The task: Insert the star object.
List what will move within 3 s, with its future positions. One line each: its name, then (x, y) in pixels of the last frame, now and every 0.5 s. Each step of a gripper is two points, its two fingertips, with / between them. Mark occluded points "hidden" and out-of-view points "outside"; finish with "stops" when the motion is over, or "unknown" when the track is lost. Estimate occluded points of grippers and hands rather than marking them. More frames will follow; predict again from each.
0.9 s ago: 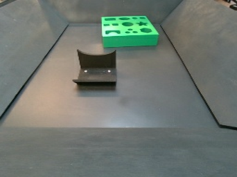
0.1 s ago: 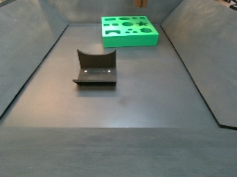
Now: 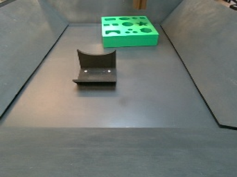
brown star peg: (140, 0) (137, 3) (141, 10) (141, 11) (141, 11) (143, 12) (146, 16)
robot gripper: outside outside (139, 6)/(148, 7) (139, 7)/(148, 8) (139, 8)/(148, 9) (140, 9)/(149, 10) (142, 11)/(152, 12)

